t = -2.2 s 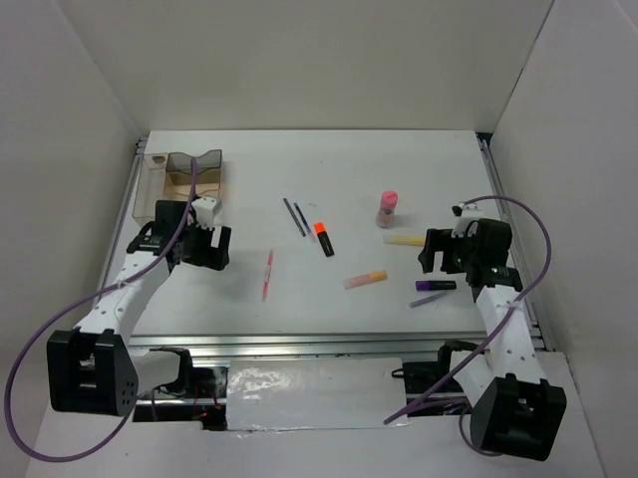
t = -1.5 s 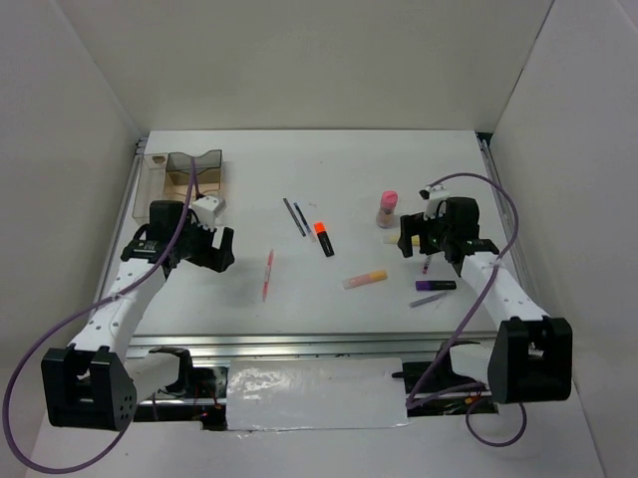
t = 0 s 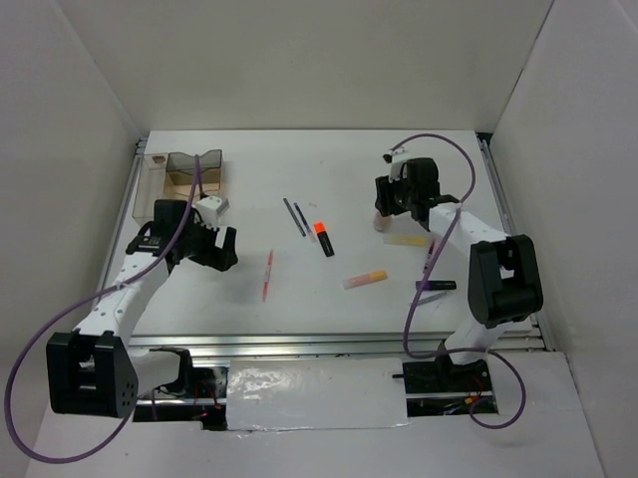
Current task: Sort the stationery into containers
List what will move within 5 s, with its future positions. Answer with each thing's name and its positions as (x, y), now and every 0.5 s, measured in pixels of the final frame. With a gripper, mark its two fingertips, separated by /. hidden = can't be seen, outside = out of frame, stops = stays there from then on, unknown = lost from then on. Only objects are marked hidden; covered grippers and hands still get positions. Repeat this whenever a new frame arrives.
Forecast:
clear tube with pink cap: (384, 212) (354, 205) (327, 222) (317, 232) (302, 230) (253, 211) (199, 197) (195, 204) (195, 195) (195, 168) (197, 160)
robot's left gripper: (211, 248)/(237, 259) (238, 221)/(260, 238) (296, 237)/(310, 256) (307, 232)/(320, 248) (308, 234)/(318, 244) (245, 217)/(258, 225) (193, 208)/(209, 203) (189, 223)/(196, 206) (195, 200)/(197, 182) (197, 174)/(197, 157) (198, 164)/(198, 148)
robot's right gripper: (376, 204)/(390, 199) (346, 194)/(358, 190) (320, 209)/(328, 207) (310, 217)/(317, 215) (308, 217)/(315, 215) (334, 197)/(345, 197) (338, 195)/(349, 194) (339, 199)/(350, 198) (339, 201)/(351, 200) (338, 204)/(350, 204) (337, 209)/(349, 210)

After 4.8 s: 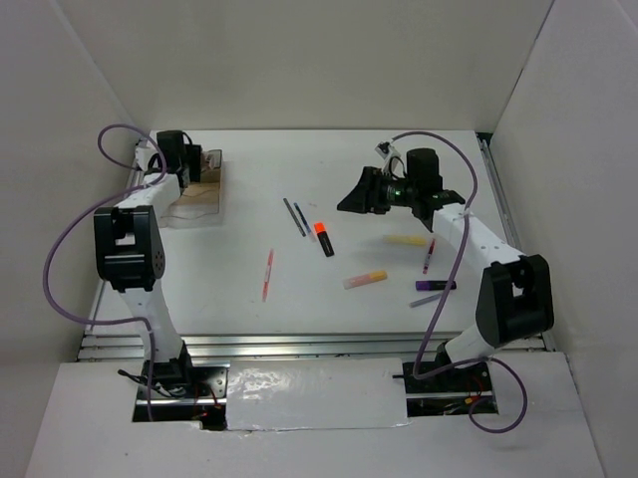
thin orange-pink pen: (268, 275) (268, 275) (268, 275) (268, 275) (268, 275) (268, 275) (268, 275) (268, 275) (268, 275) (267, 275) (251, 264)
robot's left gripper: (198, 166)/(199, 150) (199, 163)/(199, 147) (199, 158)/(198, 142) (200, 164)/(198, 138) (195, 159)/(195, 131) (189, 137)/(205, 128) (205, 211)/(227, 212) (252, 251)/(253, 251) (261, 274)/(267, 277) (264, 276)/(270, 279) (257, 269)/(258, 269)
robot's right gripper: (337, 206)/(350, 207) (337, 210)/(349, 211) (335, 213)/(347, 215) (334, 213)/(346, 215) (333, 214)/(345, 216) (350, 215)/(365, 211) (366, 234)/(383, 227) (371, 241)/(389, 234) stops

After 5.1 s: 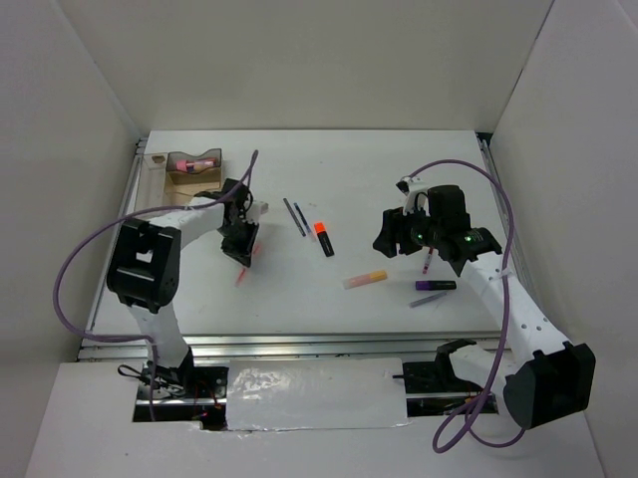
thin orange-pink pen: (248, 263) (166, 182) (151, 178) (155, 187) (158, 192) (161, 197) stops
dark grey pen: (294, 217) (294, 217) (294, 217) (294, 217) (294, 217) (294, 217) (294, 217) (294, 217) (293, 217) (289, 218) (280, 221)
robot's left gripper: (247, 264)/(248, 264) (162, 170)/(163, 170) (152, 188)/(153, 188) (153, 196)/(155, 196) (138, 183)/(160, 180) (198, 168)/(218, 172) (271, 209)/(284, 211) (283, 216)/(296, 218) (285, 217)/(297, 219) (285, 218)/(297, 219) (280, 221)/(284, 221)

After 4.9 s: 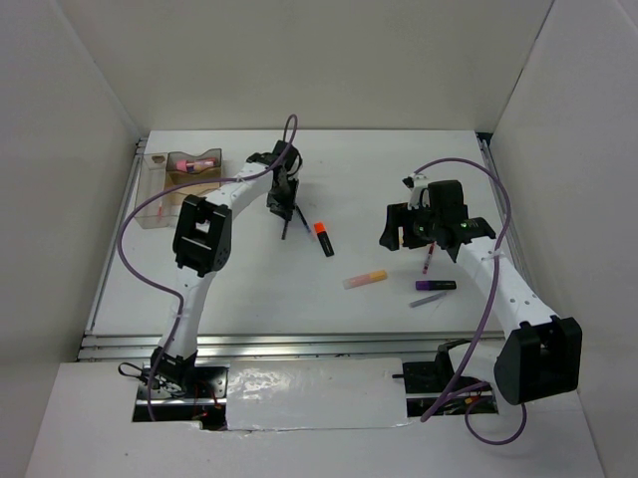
dark grey pen: (287, 218) (261, 227) (206, 205) (152, 183) (147, 188) (157, 202) stops
robot's left gripper: (285, 218)/(290, 219) (262, 227)/(264, 228) (175, 156)/(176, 156) (146, 182)/(148, 181) (147, 187)/(148, 186) (139, 187)/(159, 182) (138, 176)/(159, 171) (159, 182)/(180, 177) (168, 197)/(187, 191) (167, 200)/(184, 193) (165, 204)/(181, 196)
robot's right gripper: (381, 241)/(403, 236) (379, 242)/(401, 238) (379, 242)/(401, 238) (378, 242)/(407, 239) (394, 231)/(426, 231) (393, 223)/(426, 218) (425, 198)/(464, 191) (412, 222)/(448, 210) (406, 261)/(432, 247) (417, 249)/(435, 250) (423, 256)/(441, 259)

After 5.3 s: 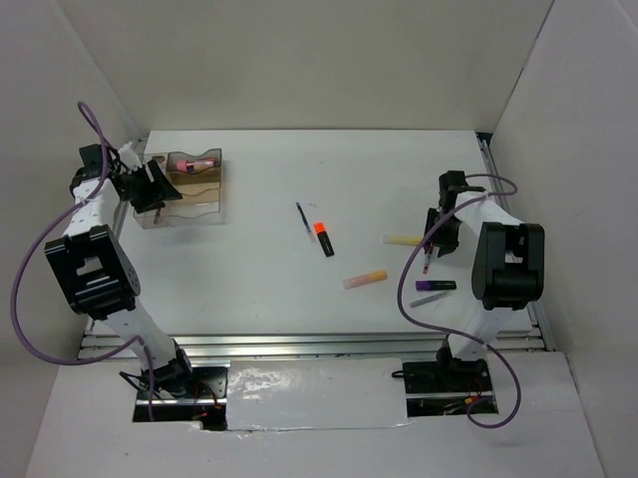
red and clear pen: (430, 255) (432, 255) (417, 237) (372, 208) (330, 213) (327, 216) (326, 216) (274, 202) (180, 180) (138, 179) (145, 186)
robot's left gripper: (164, 204)/(181, 196) (164, 207)/(180, 198) (182, 204)/(196, 197) (292, 203)/(300, 205) (314, 196)/(320, 196) (319, 190)/(322, 190) (320, 192)/(321, 192) (289, 183)/(290, 183) (163, 156)/(165, 156) (134, 158)/(136, 158) (149, 176)/(151, 176)
robot's right gripper: (427, 252)/(439, 255) (431, 254)/(435, 255) (430, 240)/(432, 240) (367, 207)/(369, 207) (328, 216)/(329, 216) (324, 218)/(325, 218) (323, 217)/(324, 216) (324, 214)/(339, 210) (347, 220)/(367, 216) (349, 225)/(372, 221) (352, 226)/(375, 223)

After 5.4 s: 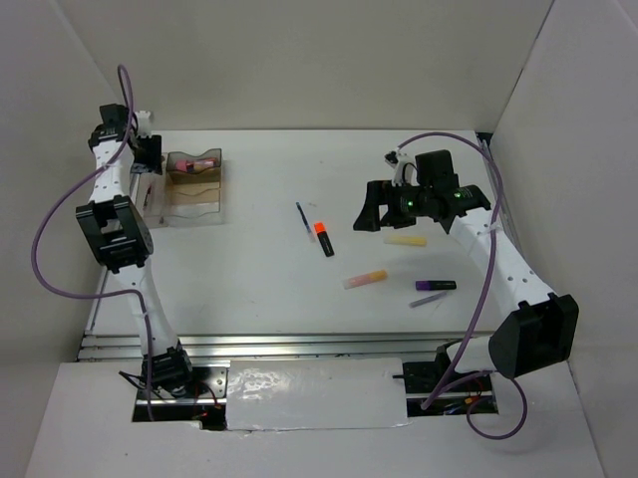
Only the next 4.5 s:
thin lavender pen: (429, 299) (429, 299) (429, 299) (429, 299) (429, 299) (429, 301) (422, 302) (378, 275) (360, 292) (350, 304)
robot's left gripper: (141, 172)/(161, 172) (154, 154)/(174, 157) (202, 180)/(215, 184) (210, 187)/(222, 190) (211, 188)/(223, 191) (211, 186)/(223, 189) (211, 185)/(223, 189) (229, 165)/(242, 179) (329, 239)/(325, 265) (336, 295)/(328, 310)
robot's right gripper: (355, 226)/(380, 222) (400, 272)/(422, 253) (422, 300)/(429, 273) (409, 308)/(409, 285) (414, 314)/(411, 292) (419, 308)/(417, 298) (409, 303)/(409, 303) (370, 269)/(370, 269) (353, 284)/(353, 284) (339, 297)/(339, 297)

